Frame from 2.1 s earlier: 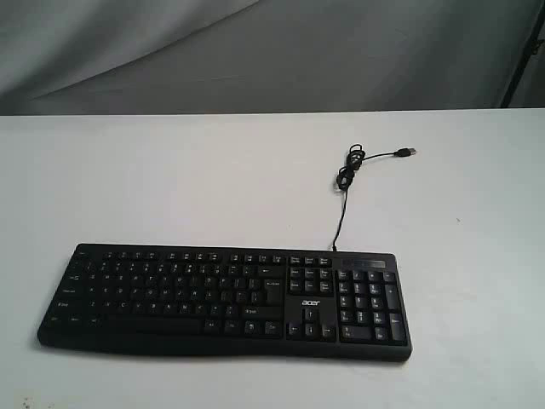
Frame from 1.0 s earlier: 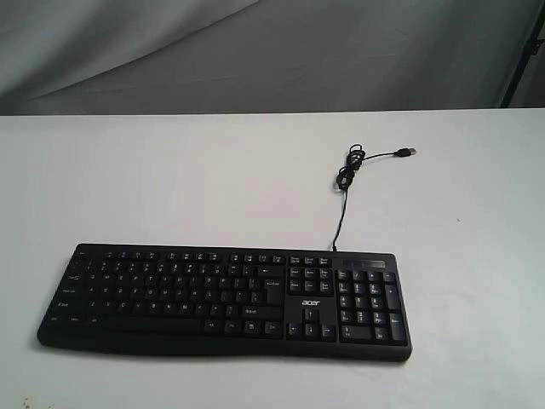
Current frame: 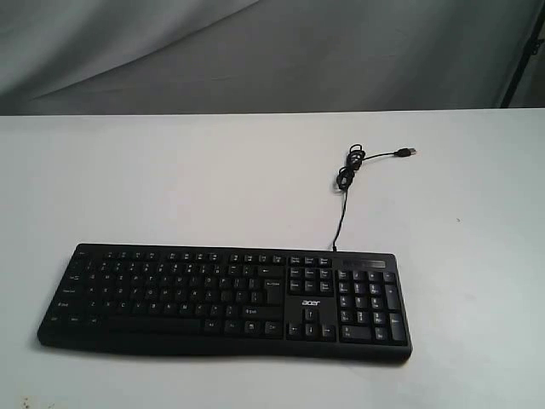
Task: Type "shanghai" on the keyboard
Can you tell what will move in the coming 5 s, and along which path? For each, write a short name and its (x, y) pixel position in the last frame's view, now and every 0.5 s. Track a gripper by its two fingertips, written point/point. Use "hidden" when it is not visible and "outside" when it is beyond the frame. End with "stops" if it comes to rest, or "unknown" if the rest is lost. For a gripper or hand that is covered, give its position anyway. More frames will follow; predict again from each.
robot's right gripper: outside (533, 63)/(533, 63) (276, 207)/(276, 207) (136, 208)/(136, 208) (94, 254)/(94, 254) (92, 283)/(92, 283) (96, 283)/(96, 283) (99, 287)/(99, 287) (98, 287)/(98, 287) (97, 292)/(97, 292) (107, 268)/(107, 268)

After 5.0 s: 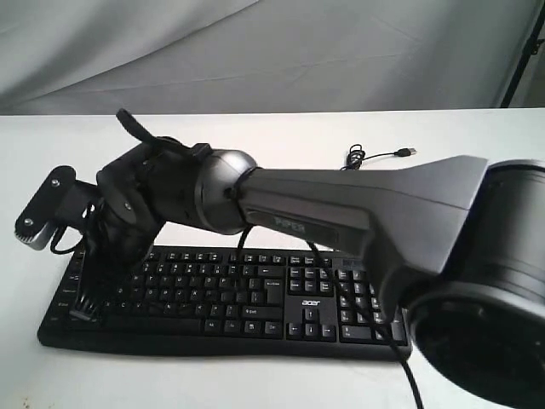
robot's right gripper: (107, 268)/(107, 268) (166, 274)/(166, 274) (158, 280)/(158, 280) (164, 272)/(164, 272) (153, 283)/(153, 283) (155, 295)/(155, 295) (157, 291)/(157, 291) (159, 293)/(159, 293) (156, 286)/(156, 286) (99, 263)/(99, 263) (83, 277)/(83, 277)

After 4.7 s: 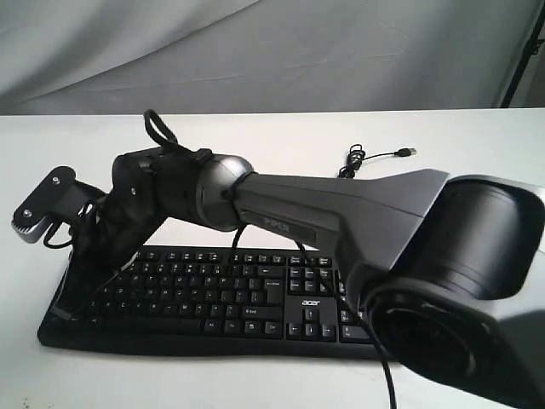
robot's right gripper: (83, 273)/(83, 273) (83, 279)/(83, 279) (83, 282)/(83, 282) (77, 286)/(77, 286) (80, 285)/(80, 285) (83, 289)/(83, 289) (98, 267)/(98, 267) (165, 273)/(165, 273) (169, 297)/(169, 297) (164, 299)/(164, 299) (162, 293)/(162, 293)

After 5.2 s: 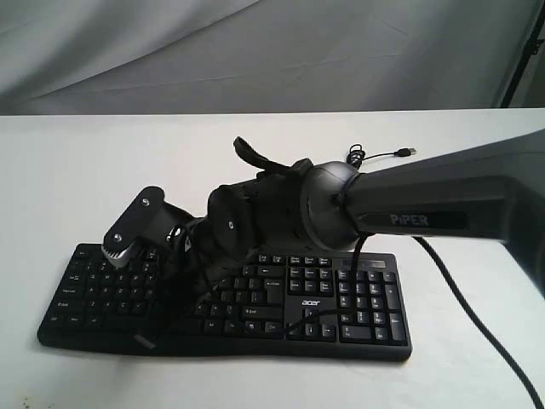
robot's right gripper: (162, 294)/(162, 294) (157, 299)/(157, 299) (161, 308)/(161, 308) (159, 300)/(159, 300) (142, 290)/(142, 290) (144, 293)/(144, 293) (143, 292)/(143, 292) (151, 286)/(151, 286) (156, 289)/(156, 289) stops

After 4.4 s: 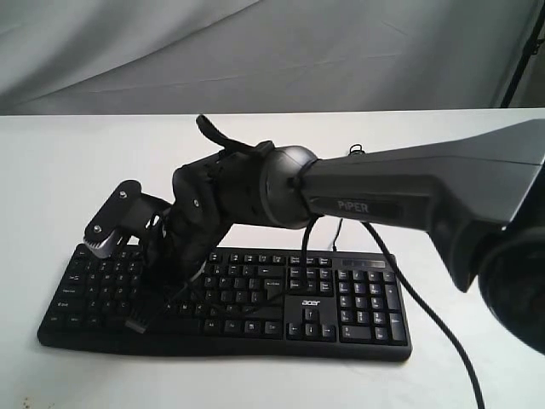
robot's right gripper: (155, 288)/(155, 288) (155, 289)/(155, 289) (155, 290)/(155, 290) (159, 296)/(159, 296) (158, 294)/(158, 294) (135, 268)/(135, 268) (81, 274)/(81, 274) (83, 281)/(83, 281) (83, 281)/(83, 281) (83, 285)/(83, 285) (83, 286)/(83, 286)

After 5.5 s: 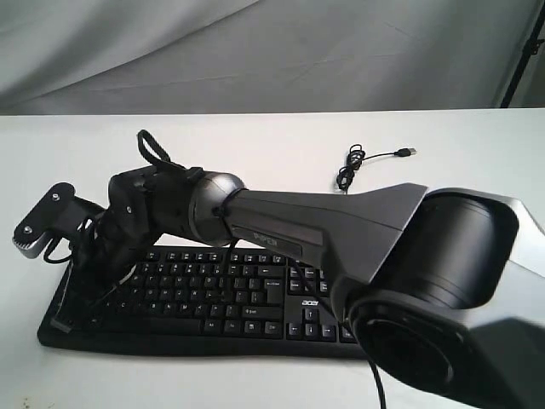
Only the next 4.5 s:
robot's right gripper: (82, 288)/(82, 288) (88, 261)/(88, 261) (174, 259)/(174, 259) (183, 277)/(183, 277) (187, 277)/(187, 277) (186, 284)/(186, 284) (186, 284)/(186, 284) (179, 183)/(179, 183) (184, 21)/(184, 21) outside

